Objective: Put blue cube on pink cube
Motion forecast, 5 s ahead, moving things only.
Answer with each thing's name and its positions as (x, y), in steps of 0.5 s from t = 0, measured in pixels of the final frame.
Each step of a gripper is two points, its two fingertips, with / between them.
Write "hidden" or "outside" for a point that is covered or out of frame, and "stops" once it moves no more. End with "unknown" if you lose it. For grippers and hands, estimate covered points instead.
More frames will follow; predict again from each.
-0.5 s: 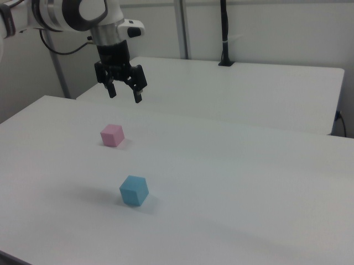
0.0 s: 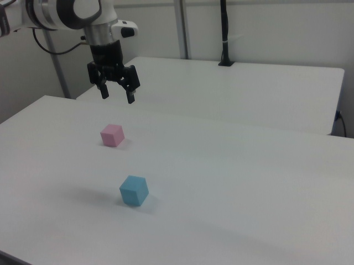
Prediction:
gripper: (131, 103)/(108, 98) (133, 103)/(110, 99) (133, 101)/(109, 97) (125, 94)/(101, 90) (125, 97)/(101, 92) (124, 97)/(100, 92) (120, 107)/(96, 103) (124, 139)/(99, 137) (131, 171)/(107, 170) (144, 187)/(120, 186) (143, 193)/(127, 193)

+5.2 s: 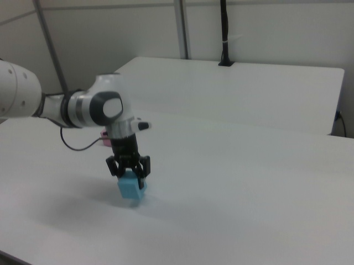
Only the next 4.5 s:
blue cube: (132, 185) (123, 158) (114, 130) (105, 103) (106, 109) (107, 117) (107, 121) stops
gripper: (142, 188)/(127, 188) (135, 137)/(119, 136) (123, 118)/(108, 118) (113, 105)/(101, 105) (112, 107)/(101, 105) (112, 117)/(101, 115) (114, 127)/(103, 126) (116, 126)/(99, 123) (113, 104)/(96, 101) (109, 94)/(87, 89)

